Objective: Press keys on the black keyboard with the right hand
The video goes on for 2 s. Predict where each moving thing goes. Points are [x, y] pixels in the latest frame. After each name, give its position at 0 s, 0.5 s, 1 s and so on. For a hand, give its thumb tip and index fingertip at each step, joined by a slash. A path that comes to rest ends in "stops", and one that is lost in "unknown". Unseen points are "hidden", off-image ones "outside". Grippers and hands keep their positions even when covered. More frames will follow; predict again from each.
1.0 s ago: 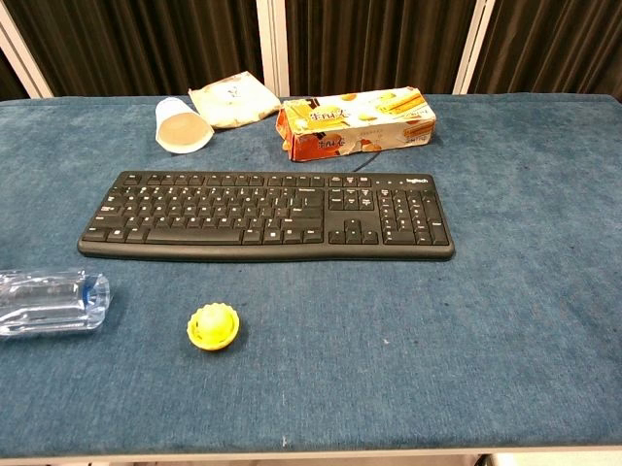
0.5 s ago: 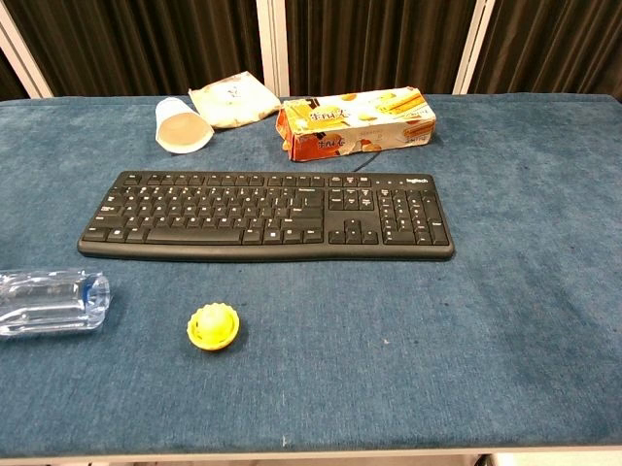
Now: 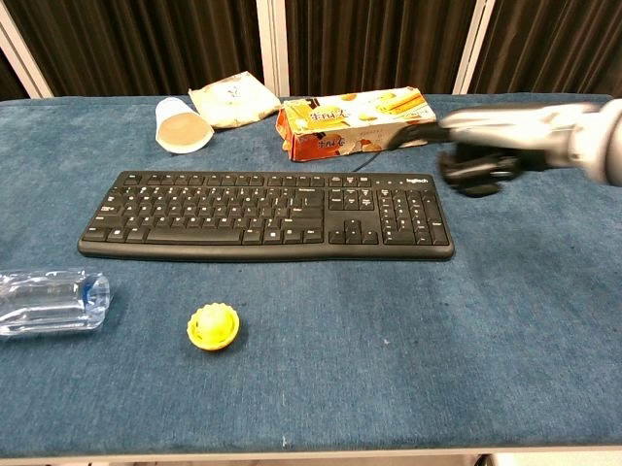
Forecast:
black and silver five-fingered robot hand: [447, 176]/[391, 147] [364, 203]/[326, 185] [326, 216]/[296, 203] [348, 179]/[312, 162] outside

